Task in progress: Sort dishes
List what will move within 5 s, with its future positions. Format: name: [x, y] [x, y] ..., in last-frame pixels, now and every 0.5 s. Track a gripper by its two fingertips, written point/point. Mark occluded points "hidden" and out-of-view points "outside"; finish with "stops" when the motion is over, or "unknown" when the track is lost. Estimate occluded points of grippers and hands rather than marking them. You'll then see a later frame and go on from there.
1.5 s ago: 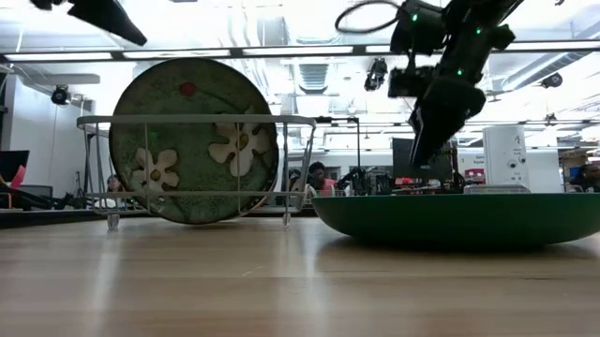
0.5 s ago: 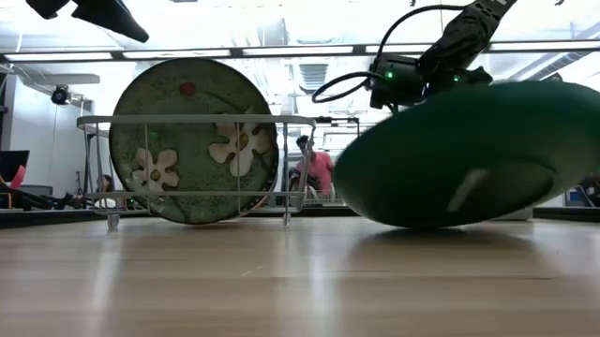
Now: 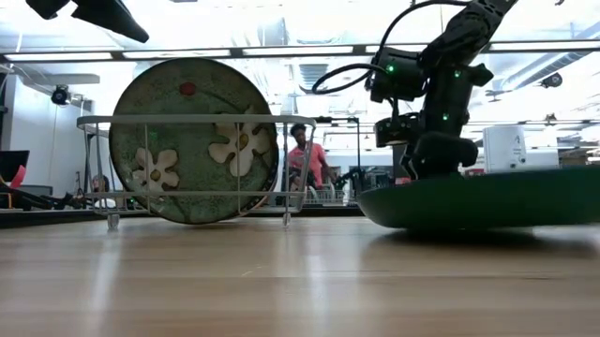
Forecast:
plain green plate: [495, 199] [456, 155] [416, 112] [378, 69] [335, 29] [267, 6] [232, 18] [212, 52] [191, 86] [183, 105] [179, 114]
robot's left gripper: [147, 40]/[147, 40] [147, 40]/[147, 40] [152, 31]/[152, 31] [154, 20]/[154, 20] [152, 20]/[152, 20] [142, 28]/[142, 28] [132, 17]/[132, 17] [124, 7]/[124, 7] [120, 10]/[120, 10] [119, 12]/[119, 12] [119, 16]/[119, 16]
robot's right gripper: [418, 220]/[414, 218] [410, 207]/[410, 207] [402, 103]/[402, 103] [393, 10]/[393, 10] outside outside outside outside [208, 8]/[208, 8] [202, 34]/[202, 34] [199, 40]/[199, 35]

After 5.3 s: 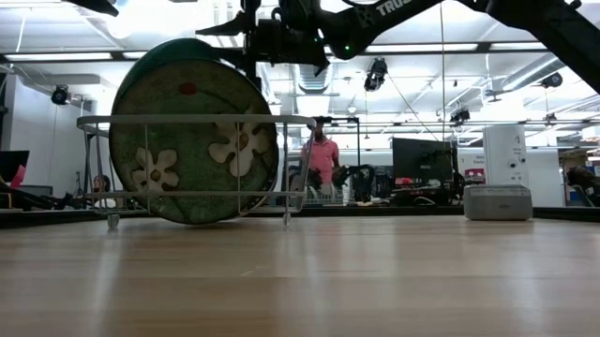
plain green plate: [171, 114] [171, 112] [168, 114] [161, 118] [149, 126] [136, 133] stops
robot's left gripper: [119, 16]/[119, 16] [120, 16]/[120, 16] [120, 16]/[120, 16] [120, 16]/[120, 16] [120, 16]/[120, 16] [122, 12]/[122, 12] [131, 2]/[131, 2] [145, 14]/[145, 14] [157, 12]/[157, 12] [160, 6]/[160, 6] [162, 5]/[162, 5]
robot's right gripper: [198, 42]/[198, 30] [197, 37]/[197, 14] [197, 42]/[198, 7] [210, 71]/[211, 40] [226, 101]/[221, 72] [255, 78]/[260, 60] [293, 78]/[294, 79] [298, 103]/[295, 101] [287, 112]/[283, 112] [275, 124]/[272, 125] [262, 124]/[261, 126]

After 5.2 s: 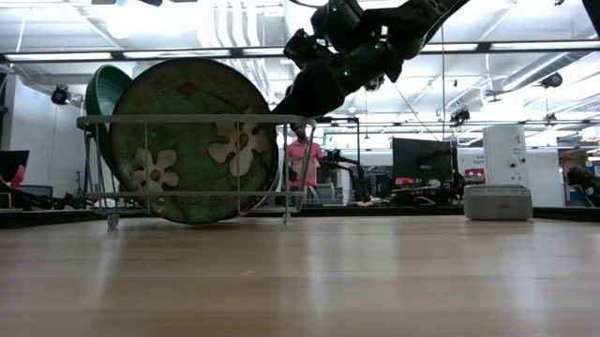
plain green plate: [134, 135] [134, 135] [134, 135] [134, 135] [134, 135] [134, 135] [130, 134] [124, 134] [114, 132] [116, 130] [122, 128]
green plate with white flowers: [193, 140] [193, 140] [193, 140] [193, 140] [194, 140] [194, 140] [192, 140] [190, 140] [196, 140] [209, 139] [223, 139]
white wire dish rack: [197, 168] [197, 168] [197, 168] [197, 168] [197, 168] [197, 168] [194, 168] [190, 168] [189, 166] [198, 165] [209, 164]
robot's right gripper: [262, 124]/[261, 126] [261, 122]/[260, 122] [257, 108]/[257, 108] [264, 91]/[264, 91] [285, 111]/[284, 111] [277, 113]/[272, 117] [258, 128]/[254, 132] [248, 137]/[248, 138] [251, 138]/[251, 138] [252, 123]/[253, 124] [247, 108]/[247, 109]

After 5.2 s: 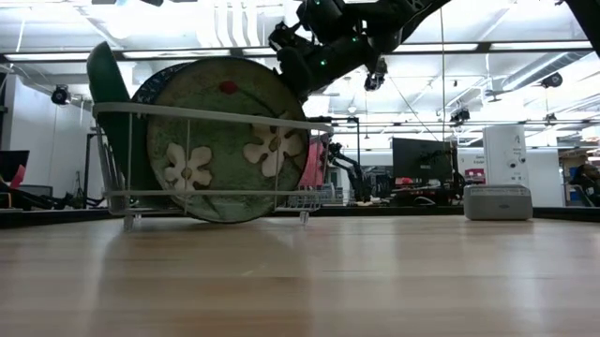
blue patterned plate with white underside: [199, 135] [196, 129] [196, 129] [195, 127] [197, 106] [209, 88] [222, 81] [248, 47] [284, 13] [325, 0] hidden
robot's left gripper: [163, 5]/[163, 5] [162, 6]/[162, 6] [159, 10]/[159, 10] [144, 31]/[144, 31] [138, 52]/[138, 52] [140, 53]/[140, 53] outside outside outside outside outside
robot's right gripper: [245, 103]/[245, 104] [241, 91]/[241, 91] [242, 102]/[242, 102] [239, 92]/[239, 92] [237, 73]/[237, 73] [252, 43]/[252, 43] [260, 46]/[260, 46] [283, 7]/[283, 7] outside outside outside

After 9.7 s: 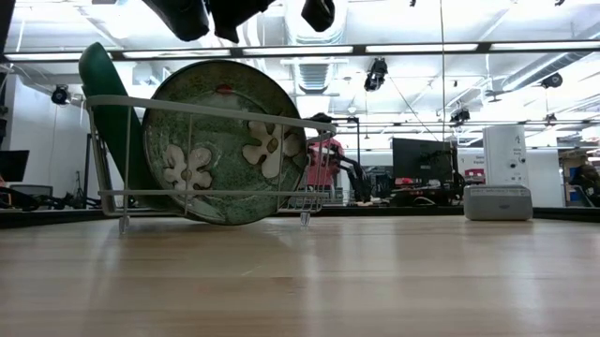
blue patterned plate with white underside: hidden hidden [379, 0] [376, 0] [373, 0] [373, 0] [374, 0] [375, 0] [380, 0] [382, 9] [350, 20]
robot's right gripper: outside outside outside outside outside outside outside outside outside outside [375, 14]/[374, 16]

